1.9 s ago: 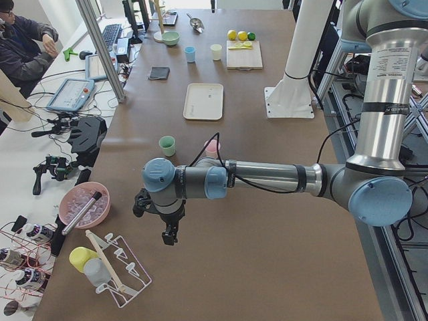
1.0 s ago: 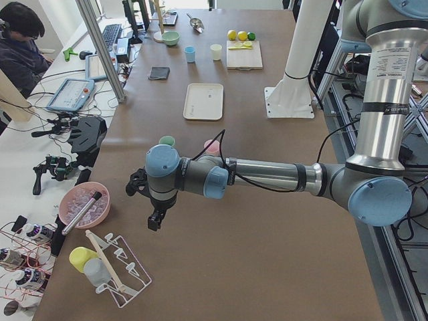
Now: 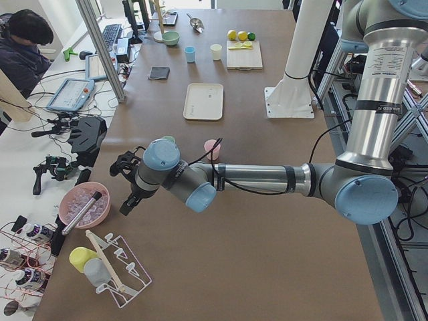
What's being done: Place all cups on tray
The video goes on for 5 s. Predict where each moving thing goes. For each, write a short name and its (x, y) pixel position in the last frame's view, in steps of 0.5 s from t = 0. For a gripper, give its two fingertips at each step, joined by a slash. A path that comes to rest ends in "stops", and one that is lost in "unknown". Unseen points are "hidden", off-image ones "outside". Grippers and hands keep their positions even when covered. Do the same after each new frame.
green cup: (167, 146) (167, 146) hidden hidden hidden (169, 135) (180, 118) (188, 103) (191, 104) stops
robot's left gripper: (127, 210)/(144, 191) (126, 195)/(141, 177) (152, 163)/(158, 147) (161, 158)/(165, 144) (166, 153)/(168, 148) (166, 138)/(166, 138) (174, 115)/(174, 115) (189, 108)/(189, 107) (192, 108)/(192, 108) (180, 109)/(183, 98) (163, 121)/(170, 108)
robot's right gripper: (200, 2)/outside (198, 5)/outside (195, 23)/(195, 16) (195, 27)/(196, 21) (195, 28)/(196, 21) (196, 28)/(197, 21) (196, 28)/(197, 21) (196, 28)/(197, 21) (197, 29)/(198, 22) (201, 32)/(203, 25) (212, 41)/(213, 35)

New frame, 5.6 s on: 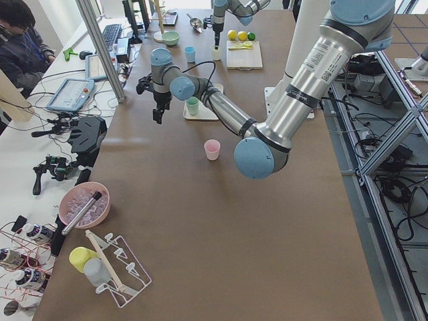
pale yellow cup: (216, 52) (216, 52) (216, 61) (216, 71) (216, 81) stops
robot's left gripper: (160, 124)/(167, 111) (159, 124)/(167, 112) (150, 135)/(159, 122) (152, 150)/(162, 137) (153, 152)/(163, 139) (155, 155)/(165, 141) (172, 169)/(180, 153) (197, 172)/(200, 154) (210, 166)/(212, 150) (213, 163)/(214, 150) (214, 154)/(214, 153)
robot's right gripper: (216, 50)/(216, 44) (216, 50)/(216, 49) (212, 55)/(212, 54) (214, 71)/(214, 70) (217, 78)/(217, 78) (213, 80)/(214, 76) (200, 67)/(203, 60) (189, 47)/(191, 39) (188, 35)/(188, 28) stops

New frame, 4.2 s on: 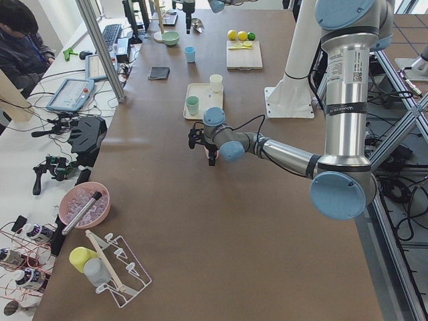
pink cup: (212, 149) (212, 145) (213, 140) (214, 118) (215, 106) (215, 107) (215, 107) (215, 108) (215, 108) (215, 108) hidden
blue cup: (190, 54) (190, 54) (190, 54) (190, 54) (190, 54) (190, 54) (190, 54) (190, 54) (190, 54) (190, 54) (192, 66)
robot's left gripper: (212, 165)/(213, 150) (214, 161)/(215, 151) (212, 146)/(212, 146) (211, 116)/(211, 116) (216, 111)/(216, 111) (214, 108)/(213, 105) (201, 112)/(201, 99) (191, 122)/(194, 108) (190, 124)/(193, 111) (189, 128)/(192, 114) (178, 145)/(184, 131)
robot's right gripper: (188, 35)/(188, 28) (189, 35)/(189, 28) (189, 35)/(189, 28) (186, 35)/(186, 28) (185, 35)/(185, 28) (186, 36)/(185, 29) (189, 43)/(189, 37) (191, 54)/(191, 48) (190, 54)/(190, 53) (189, 55)/(190, 55) (194, 70)/(195, 70)

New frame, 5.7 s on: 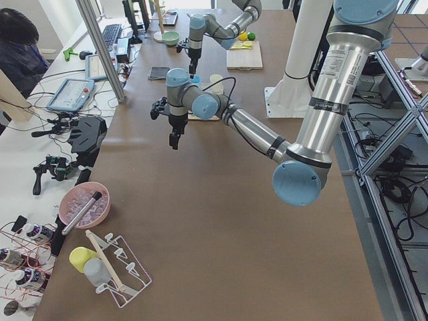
robot's left gripper: (175, 149)/(181, 135) (172, 159)/(178, 143) (164, 185)/(173, 166) (185, 227)/(192, 204) (199, 241)/(202, 217) (204, 241)/(206, 217) (197, 229)/(200, 206) (196, 228)/(200, 205) (201, 235)/(205, 211) (197, 243)/(202, 220) (196, 245)/(202, 222)
robot's right gripper: (191, 79)/(193, 75) (183, 66)/(186, 58) (184, 36)/(184, 29) (191, 13)/(189, 6) (207, 14)/(207, 8) (209, 13)/(209, 7) (210, 11)/(210, 4) (217, 4)/outside outside stops

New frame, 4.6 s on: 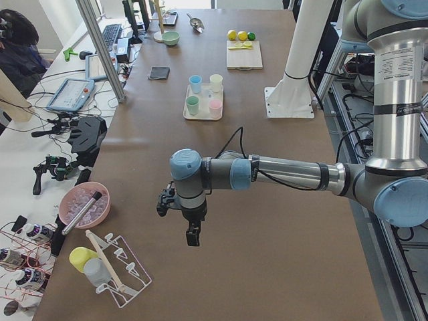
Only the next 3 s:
robot's left gripper: (196, 244)/(201, 221) (197, 243)/(202, 220) (200, 235)/(204, 211) stops

